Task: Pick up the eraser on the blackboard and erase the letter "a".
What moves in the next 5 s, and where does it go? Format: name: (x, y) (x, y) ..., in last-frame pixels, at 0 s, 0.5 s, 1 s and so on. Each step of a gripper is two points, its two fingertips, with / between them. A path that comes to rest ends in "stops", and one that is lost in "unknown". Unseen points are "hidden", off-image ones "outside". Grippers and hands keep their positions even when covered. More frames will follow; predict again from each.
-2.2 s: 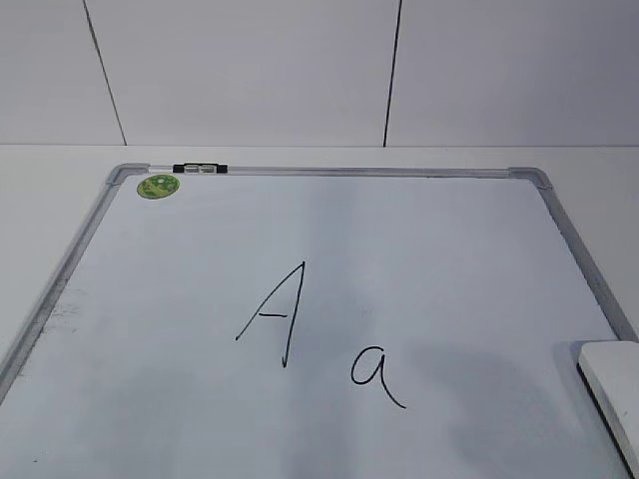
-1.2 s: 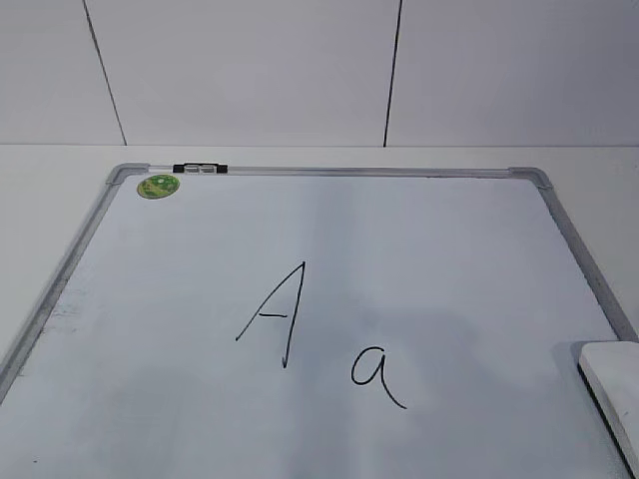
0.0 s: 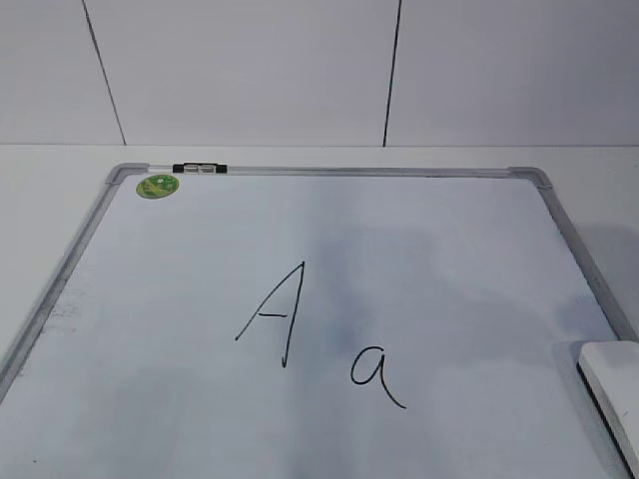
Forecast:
right gripper: outside outside (636, 400)/(637, 389) (631, 411)/(637, 400) (625, 422)/(637, 411) (619, 430)/(637, 418) (617, 431)/(637, 419) (619, 431)/(637, 419) (616, 435)/(637, 421) (615, 437)/(637, 422) (614, 440)/(637, 422)

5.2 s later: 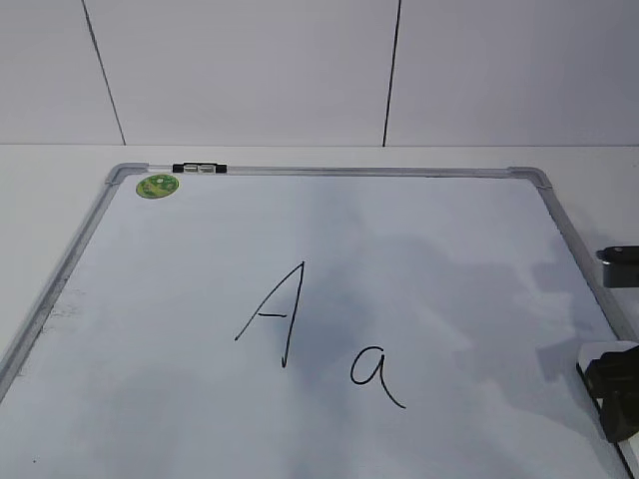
white eraser: (637, 408) (637, 408) (637, 408) (637, 391) (616, 360) (577, 317) (560, 314) (564, 311) stops
right gripper: (613, 441)/(637, 422) (612, 441)/(637, 421) (613, 440)/(637, 419) (616, 421)/(637, 401) (591, 384)/(637, 363) (548, 342)/(634, 318) (531, 345)/(625, 311) (535, 343)/(629, 308) stops

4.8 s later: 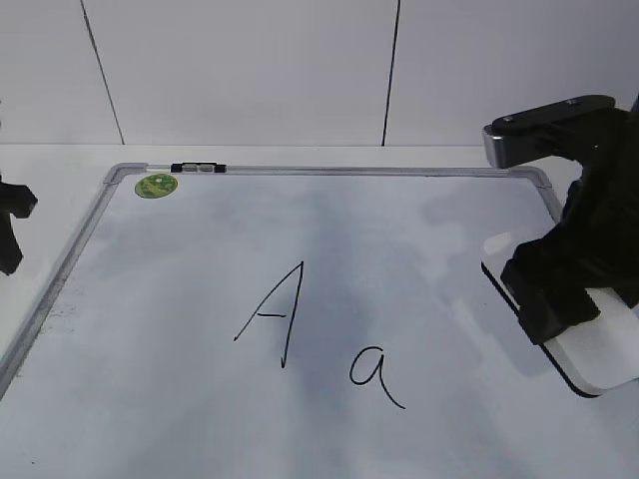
white eraser: (565, 310) (565, 310) (565, 310) (565, 310) (565, 310) (542, 315) (486, 325) (432, 331) (419, 341) (410, 346) (404, 351)
left gripper: (10, 272)/(0, 273) (33, 303)/(7, 305) (39, 311)/(14, 314) (40, 313)/(16, 315) (41, 314)/(22, 316) (41, 314)/(28, 315) stops
right gripper: (536, 343)/(630, 307) (536, 343)/(630, 307) (536, 343)/(630, 307) (536, 343)/(630, 307) (536, 343)/(630, 307) (512, 348)/(601, 310) (457, 356)/(534, 314) (409, 362)/(474, 319) (398, 373)/(461, 330) (390, 378)/(452, 336) (384, 384)/(446, 342)

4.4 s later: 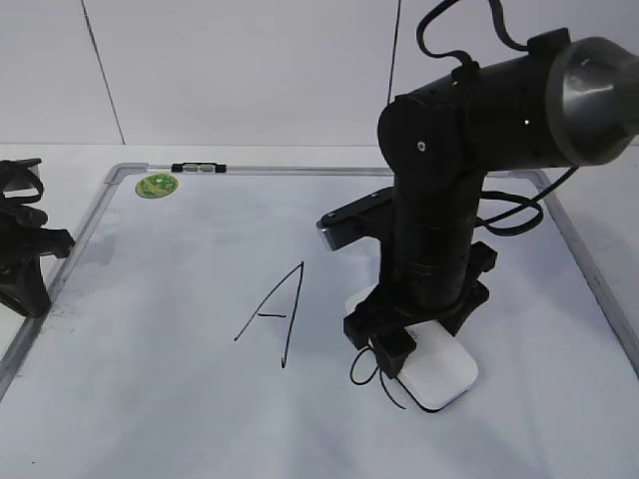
white eraser: (411, 345) (405, 350) (399, 355) (391, 363) (377, 384) (371, 359) (388, 307) (389, 323) (393, 331) (404, 334) (402, 346)
right gripper: (391, 377)/(453, 335) (385, 383)/(448, 341) (379, 388)/(442, 346) (371, 398)/(434, 354) (358, 425)/(420, 373) (353, 403)/(418, 349) (370, 349)/(433, 299) (372, 363)/(432, 313) (376, 367)/(436, 320) (385, 367)/(446, 325) (383, 379)/(444, 337)

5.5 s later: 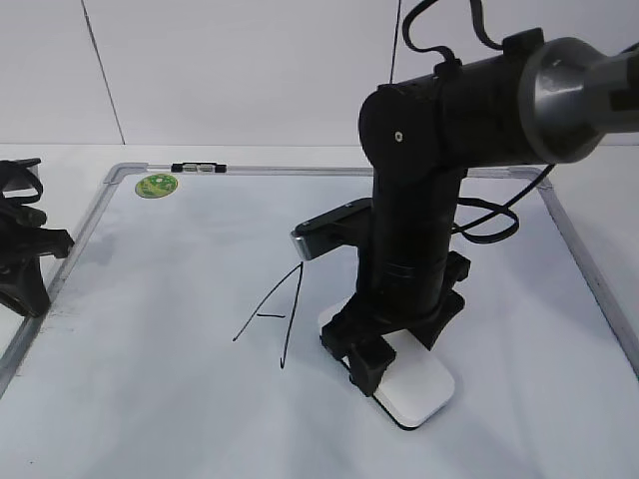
white eraser: (386, 359) (366, 384) (348, 402) (309, 379) (369, 271) (455, 151) (564, 175) (590, 221) (569, 263) (578, 265) (574, 261)
right gripper: (367, 395)/(429, 349) (348, 425)/(410, 373) (331, 447)/(393, 392) (291, 424)/(358, 366) (343, 307)/(416, 263) (422, 176)/(501, 149) (529, 191)/(612, 177) (557, 234)/(626, 226) (537, 273)/(610, 269) (546, 275)/(619, 272) (542, 271)/(615, 269)

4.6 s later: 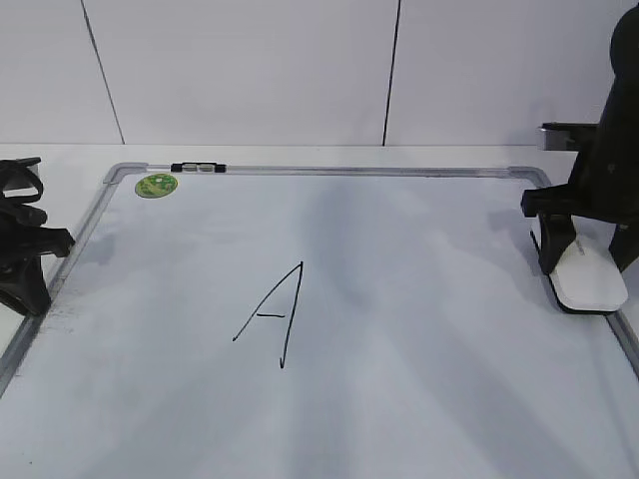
left gripper: (41, 313)/(28, 314) (43, 310)/(29, 312) (44, 308)/(30, 310) (45, 307)/(30, 309) (45, 307)/(30, 309) (45, 307)/(30, 309) (45, 306)/(30, 308) (45, 304)/(25, 307) (44, 302)/(20, 305) (29, 259)/(10, 262) (11, 212)/(0, 214)
right gripper: (546, 274)/(619, 271) (541, 271)/(613, 269) (545, 276)/(619, 274) (542, 285)/(614, 283) (543, 277)/(614, 276) (544, 269)/(614, 269) (545, 261)/(614, 262) (542, 250)/(608, 252) (538, 238)/(602, 242) (552, 198)/(617, 203) (592, 137)/(637, 143)

